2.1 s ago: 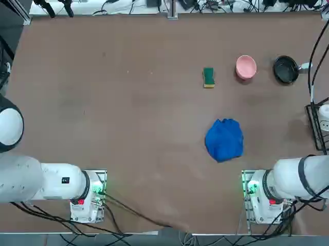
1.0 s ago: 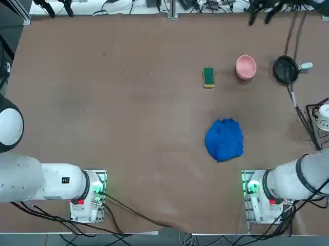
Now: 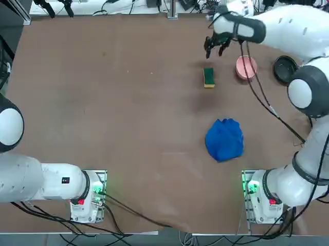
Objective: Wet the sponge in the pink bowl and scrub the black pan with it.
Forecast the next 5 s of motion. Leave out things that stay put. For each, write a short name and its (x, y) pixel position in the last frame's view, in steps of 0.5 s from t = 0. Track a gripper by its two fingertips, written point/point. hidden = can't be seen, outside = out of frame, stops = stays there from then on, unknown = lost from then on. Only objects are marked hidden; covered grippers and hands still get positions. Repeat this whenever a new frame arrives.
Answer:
green and yellow sponge: (209, 77) (209, 77) (209, 77) (209, 77) (210, 75) (223, 64) (240, 57) (244, 62) (245, 67) (244, 70) (244, 71)
right gripper: (207, 58)/(220, 55) (204, 69)/(216, 67) (204, 76)/(215, 74) (205, 77)/(214, 76) (208, 76)/(212, 76) (222, 65)/(226, 64) (239, 58)/(243, 58) (243, 63)/(247, 63) (244, 68)/(248, 68) (243, 71)/(246, 71) (242, 72)/(246, 72)

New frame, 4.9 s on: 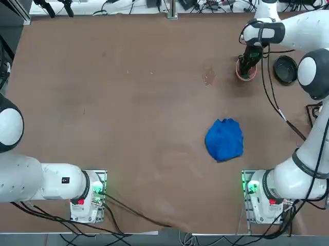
green and yellow sponge: (244, 71) (245, 69) (251, 64) (264, 60) (278, 64) (285, 69) (292, 70) (291, 68) (287, 68) (289, 72) (293, 69)
right gripper: (242, 72)/(246, 72) (244, 70)/(247, 70) (249, 64)/(253, 64) (263, 60)/(267, 61) (276, 63)/(280, 64) (284, 67)/(287, 69) (291, 69)/(294, 71) (290, 67)/(293, 69) (286, 67)/(289, 69) (289, 71)/(292, 72) (292, 68)/(296, 70)

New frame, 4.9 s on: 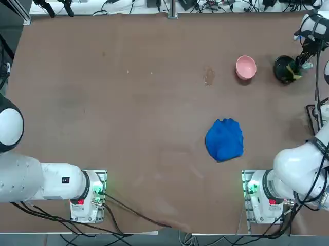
green and yellow sponge: (294, 70) (290, 66) (286, 67) (287, 71) (292, 71) (289, 66) (285, 68) (288, 65) (282, 53) (254, 49) (230, 55)
right gripper: (294, 69)/(297, 71) (289, 65)/(292, 67) (285, 66)/(289, 68) (287, 70)/(290, 71) (292, 70)/(295, 72) (288, 65)/(291, 66) (283, 67)/(287, 69) (288, 64)/(291, 65) (280, 51)/(284, 53) (253, 49)/(256, 50) (229, 55)/(232, 55)

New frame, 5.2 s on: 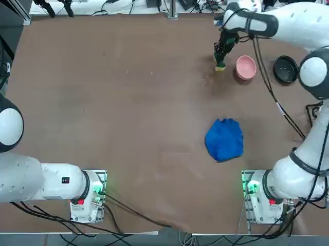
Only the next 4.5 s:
green and yellow sponge: (220, 61) (213, 67) (212, 72) (211, 76) stops
right gripper: (218, 61)/(222, 62) (212, 68)/(215, 68) (210, 73)/(214, 73) (207, 76)/(216, 75) (209, 66)/(221, 64) (226, 41)/(239, 38) (252, 20)/(269, 16) outside outside outside

